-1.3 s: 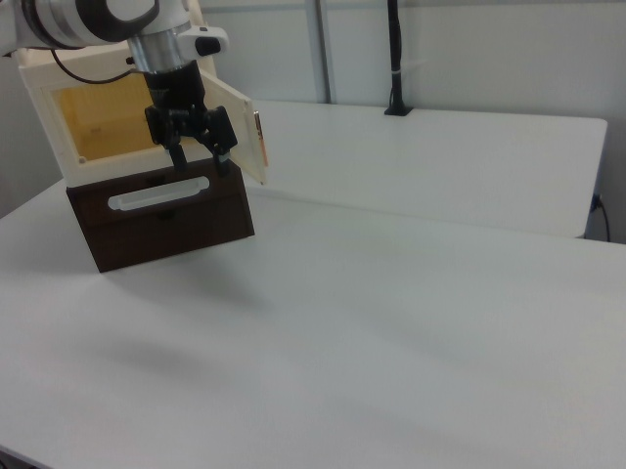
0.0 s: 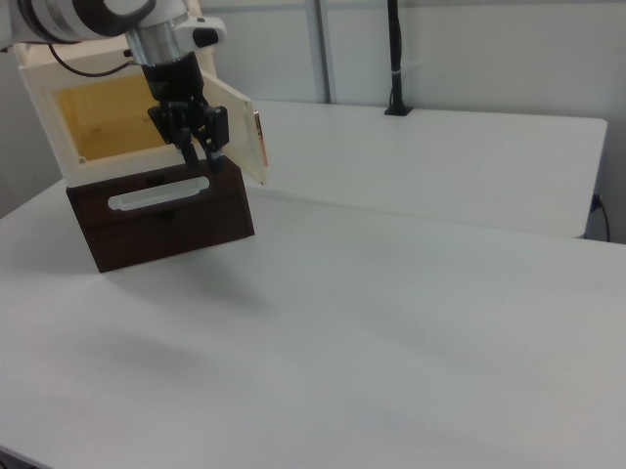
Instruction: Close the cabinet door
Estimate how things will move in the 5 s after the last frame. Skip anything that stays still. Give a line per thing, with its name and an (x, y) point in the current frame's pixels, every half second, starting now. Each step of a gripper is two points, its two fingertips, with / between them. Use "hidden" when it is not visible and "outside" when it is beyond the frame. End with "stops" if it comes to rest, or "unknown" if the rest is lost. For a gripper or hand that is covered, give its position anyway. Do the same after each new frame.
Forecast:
cream cabinet door with orange handle: (232, 122) (232, 122) (219, 125) (198, 129) (178, 133) (161, 130) (147, 124) (134, 119) stops
gripper: (219, 171)/(196, 168) (209, 158)/(209, 158) (242, 83)/(241, 83) (266, 92)/(265, 92) (195, 105)/(195, 105) (172, 104)/(171, 104) (154, 105)/(154, 105) (127, 101)/(126, 101) (127, 97)/(126, 97) (128, 91)/(128, 91) (161, 143)/(161, 143)

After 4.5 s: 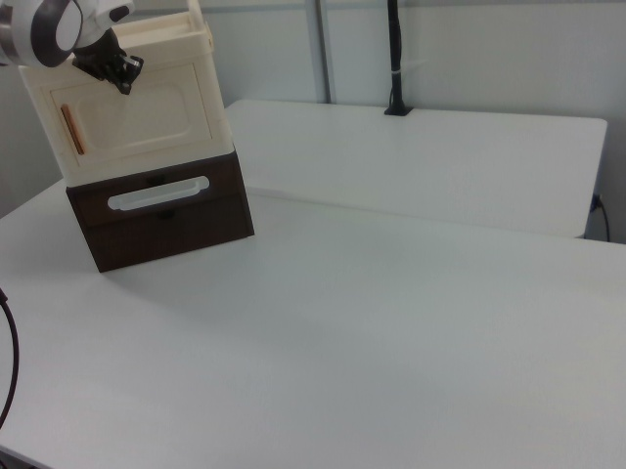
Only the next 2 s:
gripper: (128, 91)/(128, 91) (164, 145)/(163, 145) (199, 178)/(198, 178) (216, 186)/(212, 186) (228, 187)/(199, 184)

